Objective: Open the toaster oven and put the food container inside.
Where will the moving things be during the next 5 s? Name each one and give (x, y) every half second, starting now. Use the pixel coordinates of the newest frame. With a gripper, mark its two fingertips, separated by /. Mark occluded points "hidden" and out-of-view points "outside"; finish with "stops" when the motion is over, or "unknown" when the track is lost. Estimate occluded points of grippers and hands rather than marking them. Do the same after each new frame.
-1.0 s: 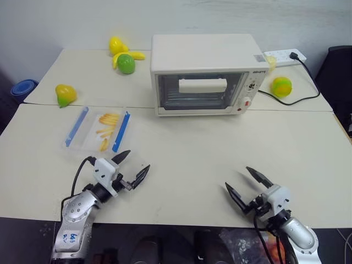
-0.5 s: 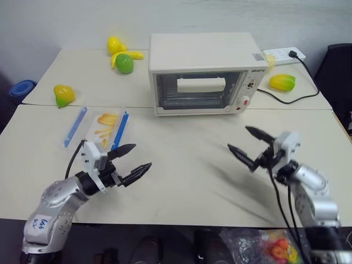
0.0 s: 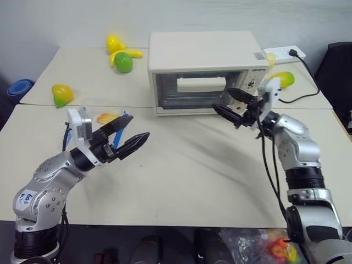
glass toaster oven door with white handle: (199, 91) (196, 106) (195, 118) (200, 130) (196, 133) (200, 134) (196, 134) stops
clear food container with blue latches: (96, 129) (91, 131) (91, 131) (99, 129) (96, 130) (102, 128) (97, 131) (97, 132) (106, 133) (171, 122) (191, 119)
left gripper: (134, 117)/(150, 133) (135, 118)/(152, 131) (150, 100)/(150, 103) (167, 129)/(166, 131) (163, 140)/(169, 147) (36, 173)/(67, 173) (70, 142)/(74, 145) (84, 145)/(88, 148) (81, 143)/(84, 145) (138, 119)/(138, 122) (159, 106)/(160, 113)
right gripper: (227, 89)/(212, 105) (213, 108)/(200, 128) (212, 125)/(199, 145) (244, 142)/(230, 160) (246, 131)/(232, 154) (214, 138)/(202, 168) (213, 137)/(202, 167) (212, 137)/(201, 165) (217, 137)/(205, 165) (238, 144)/(222, 169) (244, 147)/(225, 170)

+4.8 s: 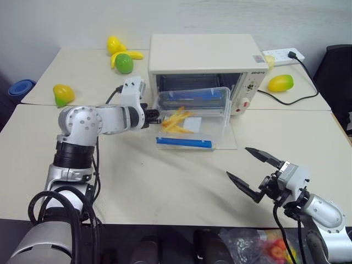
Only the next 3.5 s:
glass toaster oven door with white handle: (196, 133) (195, 133) (198, 133) (199, 133) (196, 132) (194, 132) (190, 131) (197, 90)
clear food container with blue latches: (192, 118) (191, 121) (196, 121) (198, 103) (194, 88) (192, 89) (188, 90) (193, 88)
left gripper: (159, 113)/(161, 120) (158, 95)/(158, 102) (167, 119)/(166, 123) (172, 118)/(170, 122) (159, 109)/(159, 117) (133, 127)/(136, 144) (115, 141)/(120, 164) (112, 124)/(124, 145)
right gripper: (245, 148)/(226, 172) (242, 145)/(224, 168) (223, 147)/(216, 157) (211, 126)/(213, 129) (214, 114)/(216, 118) (229, 132)/(231, 135) (234, 147)/(235, 150) (234, 103)/(235, 109)

